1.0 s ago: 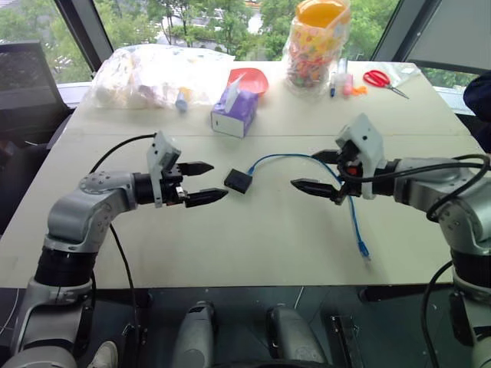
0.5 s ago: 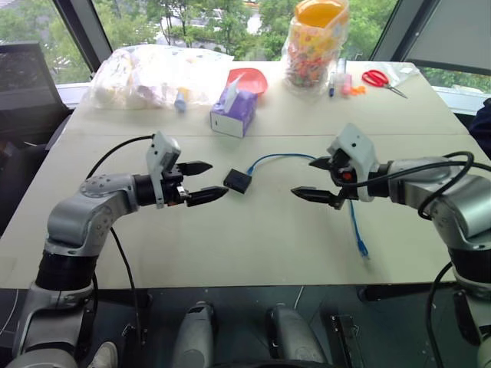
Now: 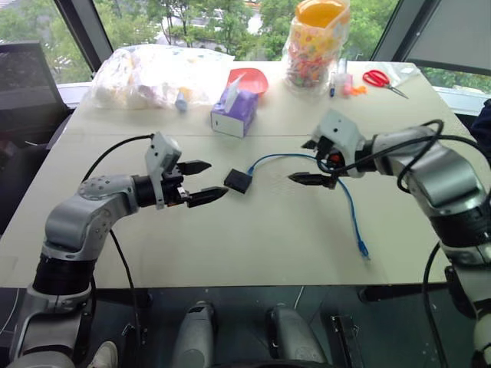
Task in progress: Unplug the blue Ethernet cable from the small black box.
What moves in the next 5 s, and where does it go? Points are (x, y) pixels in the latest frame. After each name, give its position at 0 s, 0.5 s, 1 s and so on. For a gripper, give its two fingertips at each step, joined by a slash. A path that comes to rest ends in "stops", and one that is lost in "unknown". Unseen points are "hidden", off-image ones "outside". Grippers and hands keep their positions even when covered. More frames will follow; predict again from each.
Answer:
small black box: (238, 181) (238, 181) (231, 181) (223, 180) (228, 159) (252, 125) (245, 128) (236, 134) (229, 146) (217, 157) (220, 159)
blue Ethernet cable: (334, 175) (334, 175) hidden hidden hidden (335, 161) (328, 163) (322, 166) (319, 171) (315, 176) (323, 188)
left gripper: (212, 165)/(229, 189) (206, 172)/(225, 196) (195, 173)/(217, 197) (193, 174)/(215, 198) (194, 165)/(216, 186) (206, 137)/(225, 151) (232, 134)/(244, 147) (246, 138)/(252, 148) (239, 148)/(243, 157) (227, 161)/(232, 169) (229, 163)/(234, 172)
right gripper: (301, 146)/(288, 176) (265, 146)/(255, 168) (243, 162)/(247, 176) (234, 168)/(237, 173) (242, 156)/(243, 159) (272, 125)/(270, 129) (266, 128)/(264, 131) (261, 130)/(258, 139) (260, 134)/(253, 167) (261, 143)/(253, 185) (250, 159)/(247, 192)

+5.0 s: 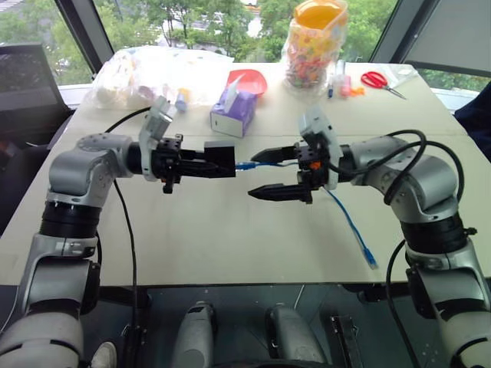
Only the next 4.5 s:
small black box: (220, 159) (225, 159) (225, 164) (225, 164) (225, 165) (209, 167) (224, 169) (239, 167) stops
blue Ethernet cable: (323, 188) (324, 188) (326, 190) (327, 191) (328, 192) (338, 195) (354, 189) (364, 191) stops
left gripper: (229, 163)/(234, 172) (232, 163)/(236, 173) (232, 168)/(236, 177) (232, 168)/(236, 177) (232, 169)/(236, 179) (216, 171)/(221, 180) (229, 173)/(234, 181) (240, 166)/(245, 173) (242, 162)/(247, 169) (224, 161)/(242, 181)
right gripper: (250, 159)/(247, 192) (245, 161)/(242, 180) (247, 167)/(242, 177) (248, 167)/(243, 177) (248, 168)/(243, 178) (258, 173)/(253, 182) (267, 156)/(264, 160) (279, 153)/(274, 159) (311, 147)/(292, 165) (305, 160)/(286, 188)

